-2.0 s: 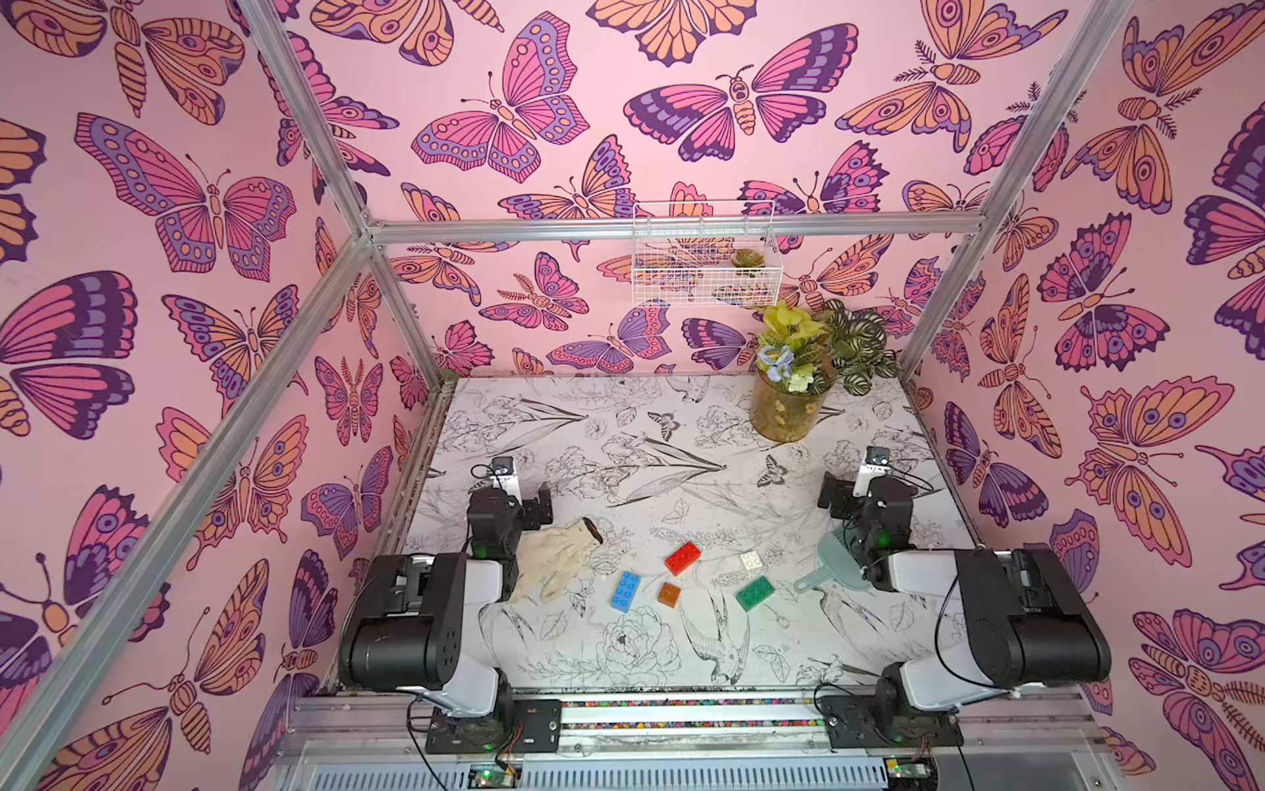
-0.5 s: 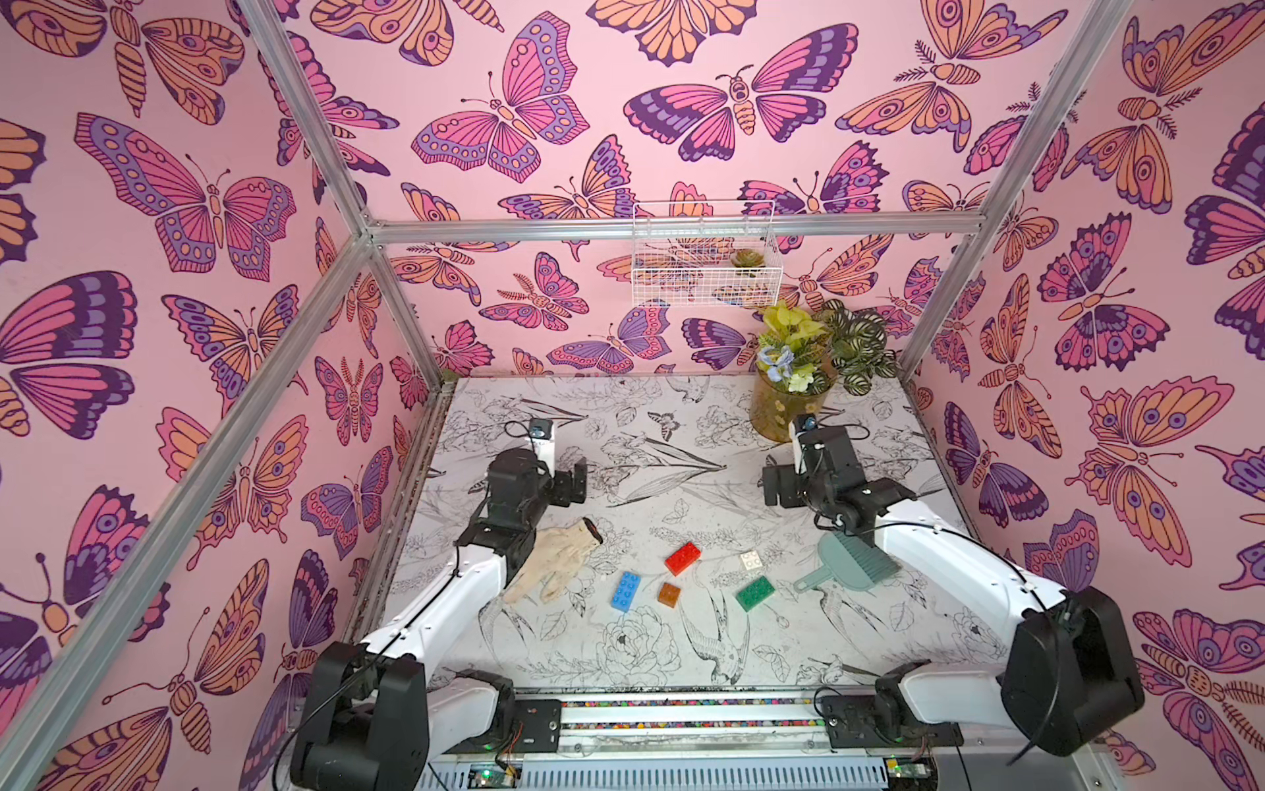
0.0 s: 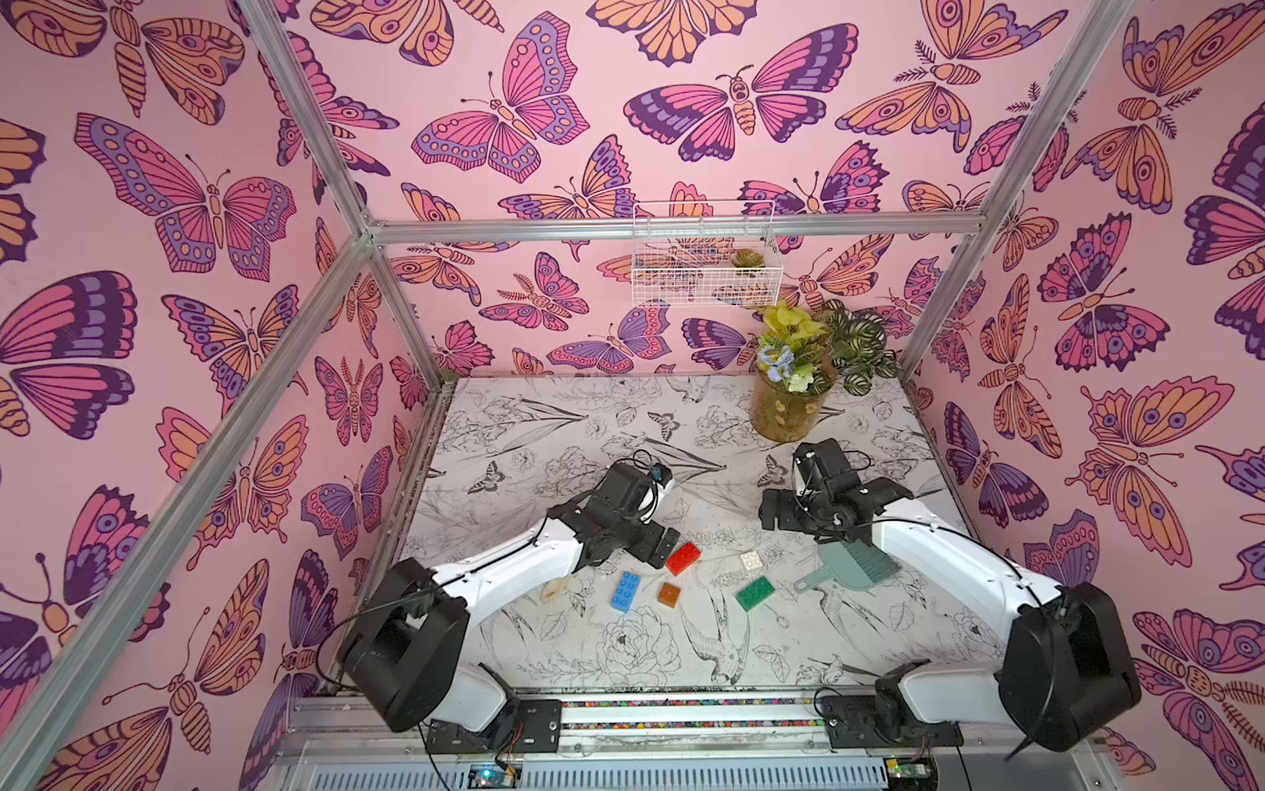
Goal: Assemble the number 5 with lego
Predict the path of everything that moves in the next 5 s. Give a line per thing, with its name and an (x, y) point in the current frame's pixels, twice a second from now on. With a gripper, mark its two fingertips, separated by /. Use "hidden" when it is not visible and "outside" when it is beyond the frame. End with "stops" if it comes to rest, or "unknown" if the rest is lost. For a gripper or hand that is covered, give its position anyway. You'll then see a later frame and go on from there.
robot's left gripper: (635, 515)/(676, 542) (656, 536)/(693, 568) (641, 534)/(676, 569) (632, 528)/(666, 564) (627, 520)/(663, 554) (628, 519)/(668, 553) (637, 532)/(677, 562) (634, 542)/(674, 571) (627, 563)/(666, 592) (617, 571)/(657, 599) (618, 570)/(658, 598)
robot's right gripper: (760, 513)/(808, 518) (757, 518)/(804, 525) (755, 522)/(802, 530) (755, 527)/(796, 534) (744, 548)/(779, 550) (736, 559)/(764, 557) (740, 561)/(760, 559) (742, 559)/(758, 557) (719, 544)/(736, 545) (685, 542)/(701, 543) (678, 542)/(694, 544)

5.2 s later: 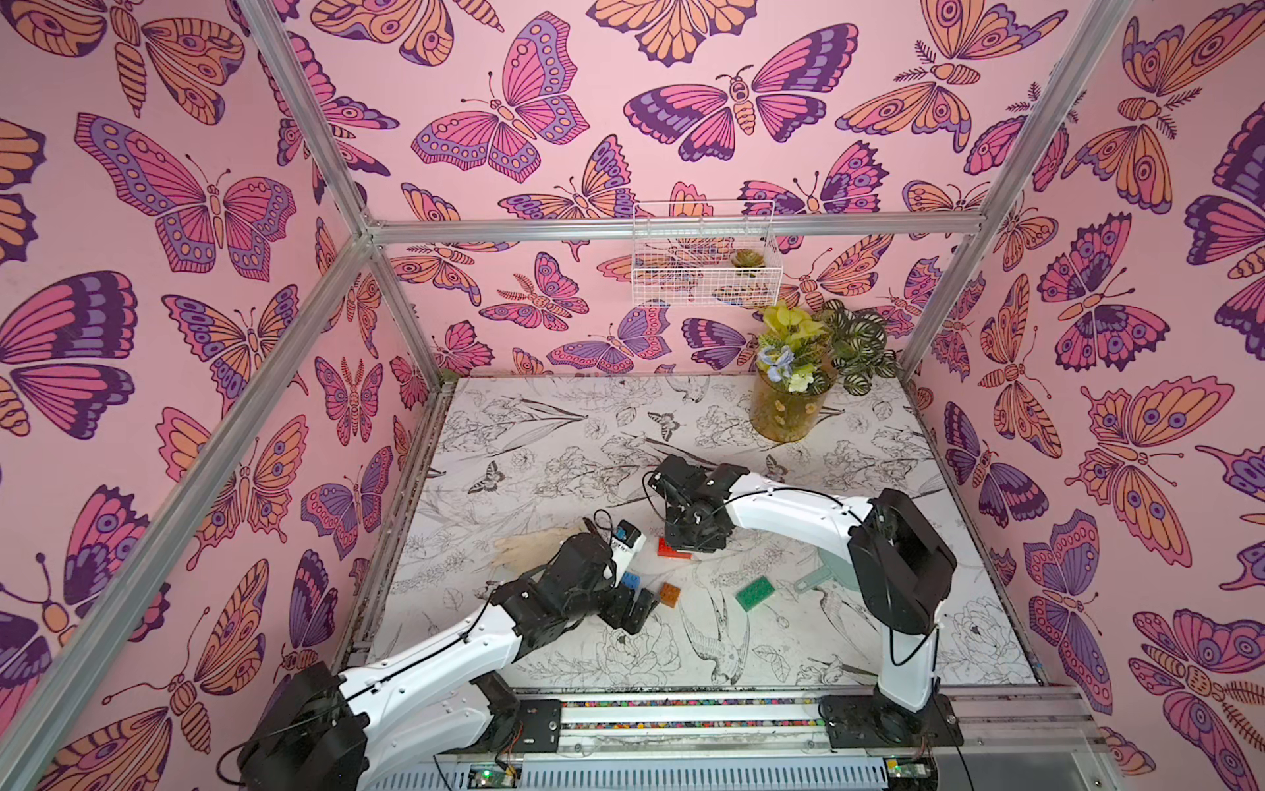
robot's right gripper: (677, 542)/(693, 543) (673, 540)/(689, 541) (672, 540)/(688, 541) (675, 541)/(691, 541) (672, 542)/(688, 542) (671, 543)/(688, 543) (671, 543)/(688, 543) (671, 542)/(687, 542) (666, 543)/(691, 543) (677, 529)/(709, 530) (730, 567)/(773, 569)

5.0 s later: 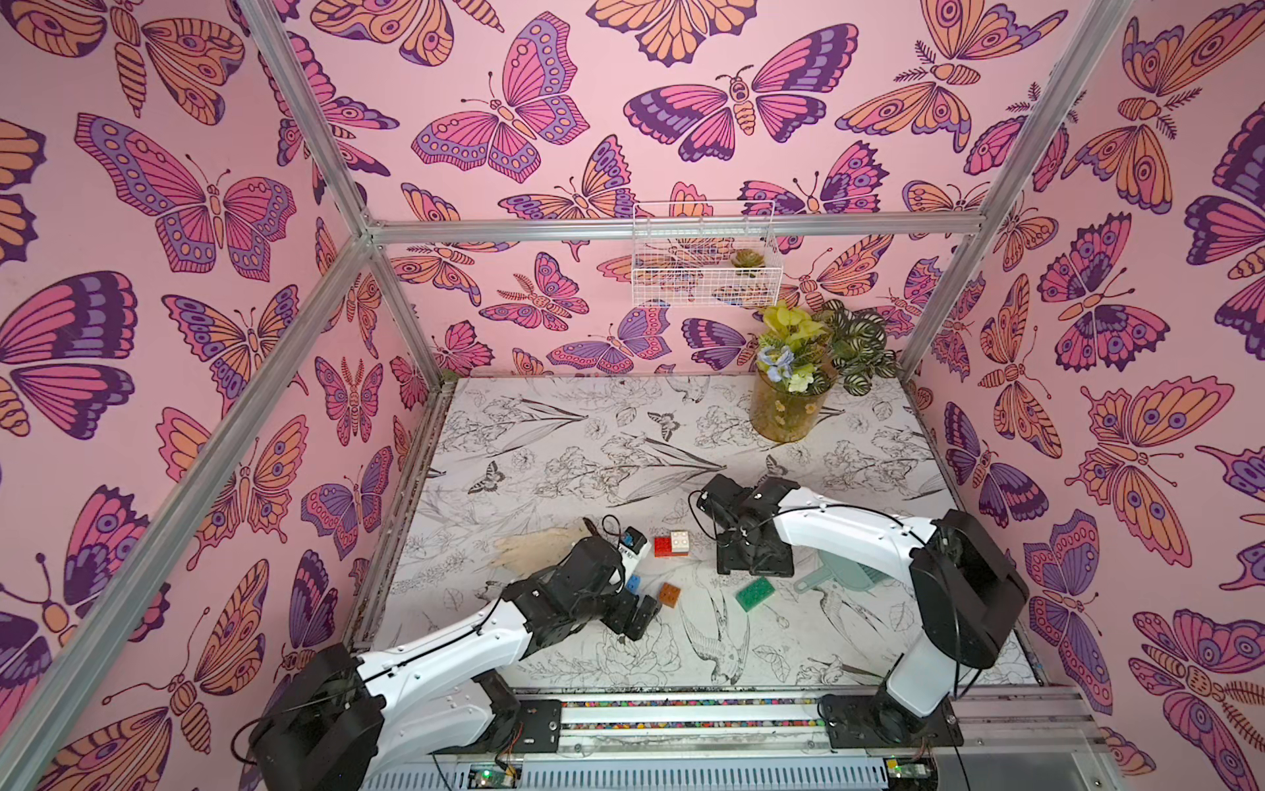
green lego brick: (755, 591) (758, 600) (759, 603) (746, 585) (734, 568) hidden hidden (684, 517) (674, 526) stops
robot's right gripper: (730, 567)/(773, 569) (748, 599)/(793, 601) (746, 602)/(771, 604) (737, 593)/(754, 591) (724, 575)/(743, 570) (730, 577)/(745, 571) (714, 535)/(724, 523) (697, 535)/(700, 520) (683, 540)/(683, 524) stops

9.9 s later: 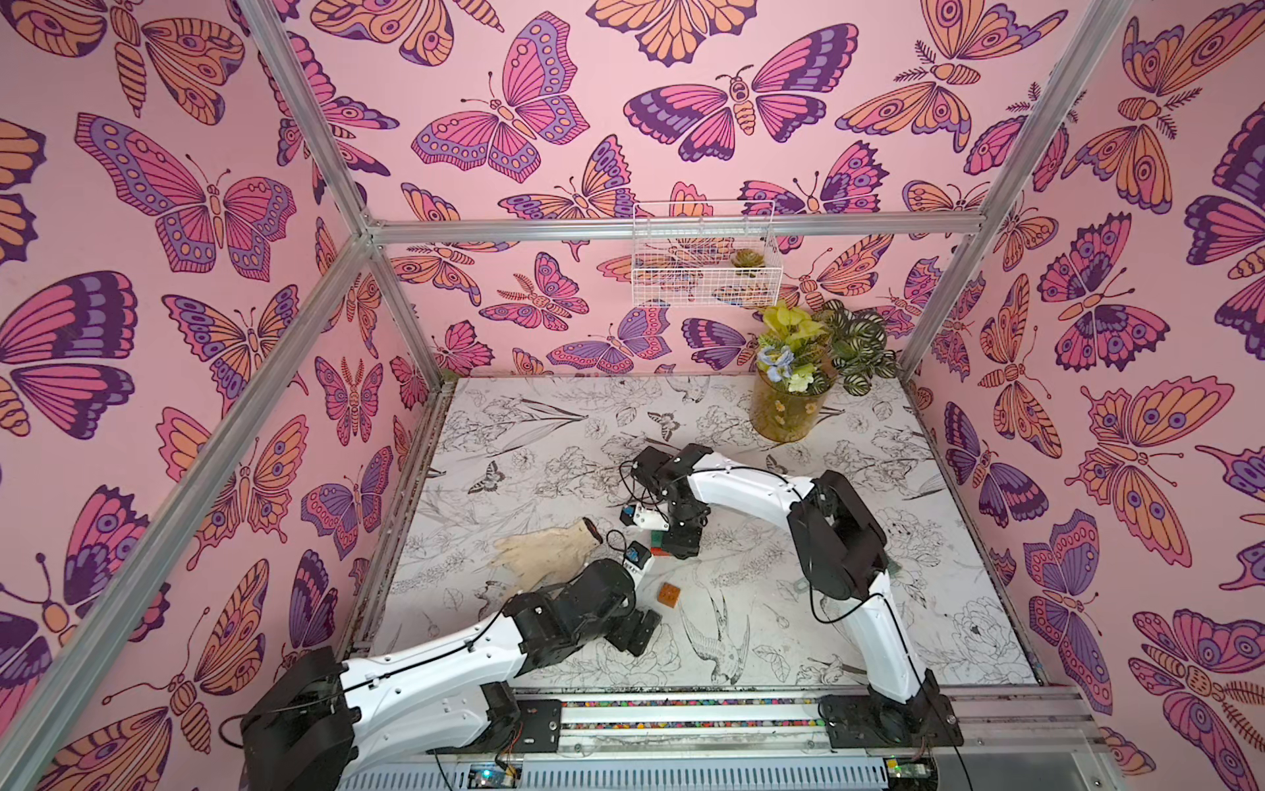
small orange lego brick: (668, 593) (668, 593) hidden hidden hidden hidden hidden hidden hidden (659, 526) (662, 528)
robot's left gripper: (618, 588)/(659, 618) (618, 587)/(659, 617) (630, 580)/(671, 608) (647, 585)/(680, 604) (654, 589)/(681, 604) (660, 593)/(677, 602) (655, 581)/(671, 589) (638, 527)/(657, 530) (639, 525)/(657, 527) (653, 528)/(671, 526) (655, 528)/(672, 526)
robot's right gripper: (680, 557)/(684, 533) (689, 552)/(695, 527) (715, 533)/(731, 513) (741, 510)/(764, 506) (748, 512)/(771, 508) (753, 514)/(774, 512) (734, 536)/(754, 539) (703, 517)/(717, 526) (695, 512)/(705, 522) (692, 518)/(701, 529) (685, 527)/(693, 537)

